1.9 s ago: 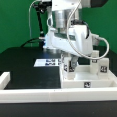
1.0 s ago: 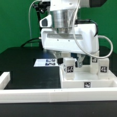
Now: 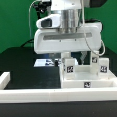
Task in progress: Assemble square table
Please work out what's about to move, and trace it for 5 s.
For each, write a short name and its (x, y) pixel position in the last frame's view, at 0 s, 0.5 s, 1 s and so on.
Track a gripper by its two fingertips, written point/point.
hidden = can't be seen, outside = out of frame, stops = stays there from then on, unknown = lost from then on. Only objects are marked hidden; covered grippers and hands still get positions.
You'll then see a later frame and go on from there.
gripper: (58, 66)/(78, 65) (63, 66)/(72, 65) (63, 66)/(72, 66) (65, 65)/(72, 67) (66, 65)/(70, 67) (63, 64)/(74, 68) (60, 65)/(78, 67) (59, 66)/(80, 66) (58, 67)/(78, 65) (64, 66)/(73, 66) (64, 66)/(73, 66)

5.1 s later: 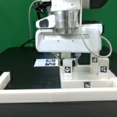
gripper: (64, 66)/(73, 66) (65, 65)/(71, 67) (65, 65)/(71, 68) (61, 65)/(77, 68) (60, 66)/(80, 67) (58, 67)/(79, 66) (58, 67)/(76, 65) (63, 67)/(72, 66) (62, 66)/(70, 66) (64, 66)/(71, 67) (65, 65)/(69, 67)

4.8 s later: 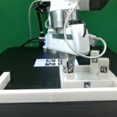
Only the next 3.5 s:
white table leg with markers: (68, 69) (69, 69) (69, 69) (69, 69) (69, 69) (68, 69) (67, 69) (63, 69)
white square tabletop with attached legs: (86, 77) (86, 77) (86, 77) (86, 77) (86, 77) (86, 77) (85, 77) (81, 78)
gripper: (65, 65)/(69, 67) (63, 65)/(72, 68) (60, 65)/(77, 67) (58, 66)/(78, 67) (57, 67)/(78, 66) (60, 67)/(73, 66) (62, 67)/(71, 67) (60, 66)/(68, 67)

